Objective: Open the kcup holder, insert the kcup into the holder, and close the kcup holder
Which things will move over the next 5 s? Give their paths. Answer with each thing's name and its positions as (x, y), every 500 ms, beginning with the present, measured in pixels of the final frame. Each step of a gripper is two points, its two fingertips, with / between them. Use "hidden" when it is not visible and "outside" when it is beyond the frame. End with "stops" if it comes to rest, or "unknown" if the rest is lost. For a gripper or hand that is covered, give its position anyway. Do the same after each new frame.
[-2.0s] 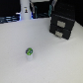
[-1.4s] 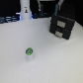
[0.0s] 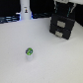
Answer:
black k-cup holder drawer with silver handle: (62, 22) (62, 22) (62, 22) (62, 22) (62, 22) (62, 23) (62, 24) (61, 27) (60, 29) (60, 31) (60, 31)
robot gripper: (56, 13)/(68, 17) (57, 17)/(68, 21) (57, 21)/(68, 25) (57, 24)/(67, 28) (57, 24)/(66, 28) (57, 26)/(65, 29) (56, 29)/(64, 32) (54, 33)/(63, 37) (53, 37)/(62, 42) (51, 41)/(61, 47) (49, 40)/(62, 49)

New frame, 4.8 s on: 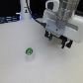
robot gripper: (50, 40)/(63, 48) (48, 39)/(62, 50) (44, 37)/(54, 51) (41, 36)/(46, 53) (36, 38)/(39, 54) (32, 42)/(33, 57) (29, 47)/(29, 61) (28, 48)/(28, 62) (29, 49)/(29, 61) (29, 50)/(29, 60) (30, 50)/(30, 56)

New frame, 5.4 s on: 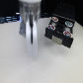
white k-cup with green lid: hidden (39, 34) (46, 26) (54, 19) (60, 14) (63, 16) (63, 19) (62, 21) (61, 22) (61, 24) (61, 25)
robot gripper: (32, 45)/(33, 52) (37, 30)/(40, 37) (45, 22)/(48, 27) (52, 14)/(57, 18) (58, 10)/(64, 12) (60, 11)/(67, 14) (60, 14)/(67, 17) (59, 17)/(66, 19) (58, 18)/(65, 21) (58, 21)/(65, 23) (58, 21)/(66, 24)

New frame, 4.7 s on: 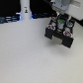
white k-cup with green lid: (61, 24) (61, 25) (61, 26) (61, 27) (61, 27) (61, 27) (61, 27) hidden hidden hidden hidden
black k-cup holder drawer with silver handle: (60, 31) (60, 31) (60, 31) (60, 31) (60, 31) (60, 31) (60, 31) (60, 31) (60, 30) (61, 29) (61, 27)
robot gripper: (58, 22)/(65, 24) (58, 21)/(67, 24) (58, 21)/(70, 24) (57, 19)/(71, 24) (53, 22)/(69, 27) (51, 29)/(67, 35) (51, 37)/(65, 44) (51, 41)/(65, 46) (52, 42)/(66, 45) (54, 41)/(68, 43) (58, 37)/(70, 38)

